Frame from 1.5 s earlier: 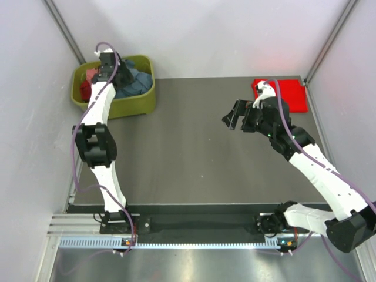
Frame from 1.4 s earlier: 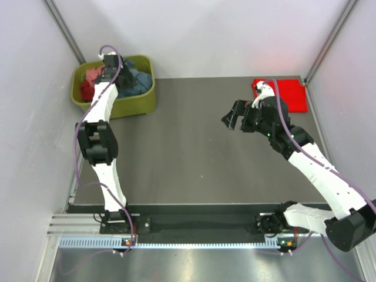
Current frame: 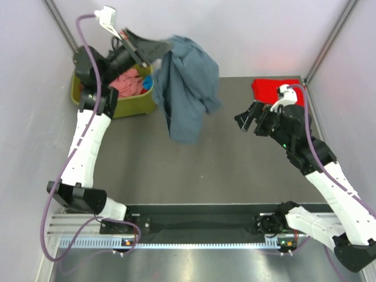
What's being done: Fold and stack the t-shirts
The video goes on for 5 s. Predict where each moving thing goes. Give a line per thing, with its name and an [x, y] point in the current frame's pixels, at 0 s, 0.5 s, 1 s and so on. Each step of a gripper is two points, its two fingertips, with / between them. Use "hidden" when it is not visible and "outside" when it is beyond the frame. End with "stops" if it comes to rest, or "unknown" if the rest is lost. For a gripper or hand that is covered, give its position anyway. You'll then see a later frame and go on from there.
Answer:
grey-blue t-shirt: [186, 87] [209, 154] [212, 146] [212, 146] [213, 145] [204, 133] [203, 131] [203, 131] [203, 131] [200, 121] [180, 118]
robot's left gripper: [172, 43]/[172, 43] [201, 118]/[201, 118] [194, 96]/[200, 93] [183, 156]/[194, 156] [187, 168]/[187, 168] [180, 97]/[181, 97] [177, 129]/[187, 129] [192, 172]/[200, 170] [200, 174]/[206, 173] [207, 129]/[207, 129] [162, 78]/[162, 78]
robot's right gripper: [236, 116]/[256, 119] [239, 137]/[259, 142] [237, 145]/[251, 147] [247, 155]/[258, 159] [246, 157]/[254, 160] [250, 155]/[250, 155] [247, 155]/[249, 155] [246, 153]/[248, 154] [246, 152]/[249, 153] [244, 148]/[251, 152] [226, 143]/[234, 147]

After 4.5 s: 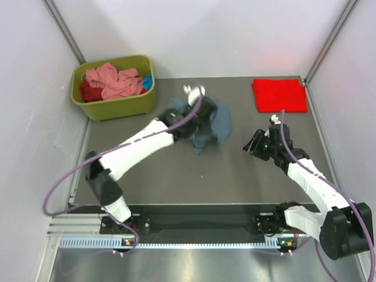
grey-blue t-shirt: [201, 121] [180, 118] [183, 125] [180, 128] [190, 127] [203, 124] [203, 136] [204, 139] stops
robot's left gripper: [207, 129]/[207, 129] [162, 78]/[162, 78] [152, 89]/[152, 89] [146, 96]/[146, 96] [148, 95]/[148, 95] [143, 91]/[143, 91] [141, 112]/[141, 112] [144, 122]/[144, 122] stops
robot's right gripper: [244, 148]/[250, 152] [226, 143]/[234, 147] [215, 137]/[222, 142] [214, 129]/[220, 133] [235, 123]/[235, 123] [281, 97]/[281, 97] [252, 121]/[258, 123] [254, 120]/[257, 121] [255, 121]/[257, 122] [254, 123]/[257, 125] [257, 126]/[258, 127]

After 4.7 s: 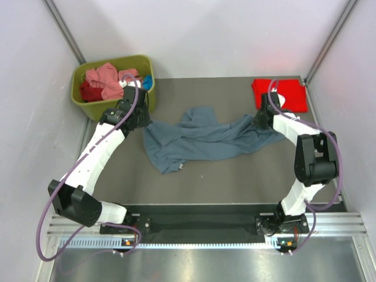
grey-blue t-shirt: [204, 139] [204, 139] [204, 139] [204, 139] [204, 139] [219, 138] [234, 137] [231, 144] [213, 112] [207, 108] [211, 130]
robot's left gripper: [146, 121]/[146, 121] [146, 120]/[146, 120] [146, 120]/[146, 120] [146, 120]/[146, 120] [147, 119]/[147, 119] [147, 80]/[147, 80] [130, 89]/[130, 89] [123, 68]/[123, 68] [137, 32]/[137, 32] [99, 27]/[99, 27] [43, 56]/[43, 56]
robot's right gripper: [255, 124]/[257, 125] [256, 125]/[258, 126] [254, 125]/[256, 126] [252, 123]/[255, 125] [253, 123]/[253, 123] [276, 88]/[276, 88] [372, 109]/[372, 109] [348, 90]/[348, 90] [306, 55]/[306, 55] [345, 63]/[345, 63] outside

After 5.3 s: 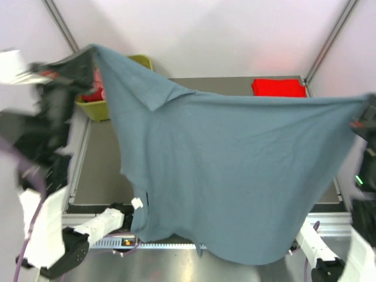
grey-blue t-shirt: [223, 163] [216, 166] [218, 158] [220, 155] [222, 153] [222, 156] [222, 159] [222, 163] stops
robot's left gripper: [95, 44]/[95, 44] [166, 87]/[166, 87] [179, 79]/[179, 79] [191, 67]/[191, 67] [194, 71]/[194, 71] [182, 78]/[182, 78] [172, 93]/[172, 93] [169, 105]/[169, 105] [167, 132]/[167, 132] [165, 137]/[165, 137] [165, 141]/[165, 141]
robot's right gripper: [372, 91]/[372, 91] [291, 116]/[291, 116] [288, 104]/[288, 104] [299, 104]/[299, 104] [302, 107]/[302, 107] [297, 116]/[297, 116] [298, 122]/[298, 122] [299, 132]/[299, 132] [298, 144]/[298, 144] stops

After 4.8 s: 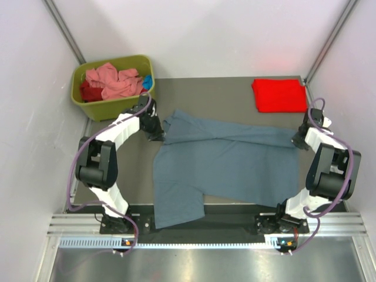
robot's left gripper: [164, 140]/[164, 140] [167, 147]/[167, 147] [176, 137]/[176, 137] [187, 111]/[187, 111] [191, 109]/[191, 109] [191, 109]/[191, 109] [191, 108]/[191, 108] [188, 111]/[188, 111] [185, 115]/[185, 115] [177, 124]/[177, 124] [175, 129]/[175, 129]
robot's right gripper: [298, 146]/[298, 146] [297, 145]/[301, 148] [266, 125]/[274, 129] [213, 133]/[219, 132] [190, 131]/[194, 130] [191, 132]/[195, 131] [194, 132]/[194, 132] [194, 128]/[194, 128] [197, 134]/[197, 134] [199, 138]/[199, 138] [201, 142]/[201, 142]

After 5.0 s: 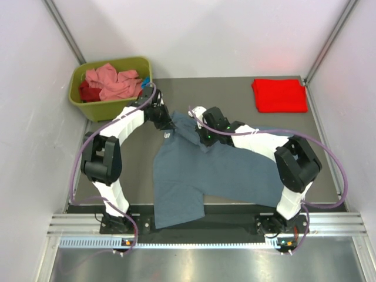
robot's left gripper: [176, 128]/[176, 128] [171, 147]/[171, 147] [168, 148]/[168, 148] [169, 149]/[169, 149] [171, 150]/[171, 150] [172, 150]/[172, 150] [174, 146]/[174, 146] [176, 163]/[176, 163] [164, 145]/[170, 143] [149, 154]/[154, 151] [173, 125]/[176, 123]
robot's right gripper: [201, 142]/[201, 142] [201, 149]/[206, 146] [209, 149]/[214, 150] [209, 151]/[214, 152] [206, 150]/[211, 151] [205, 152]/[209, 153] [210, 149]/[210, 149] [215, 154]/[215, 154] [219, 154]/[222, 154] [244, 146]/[247, 147] [283, 148]/[285, 150]

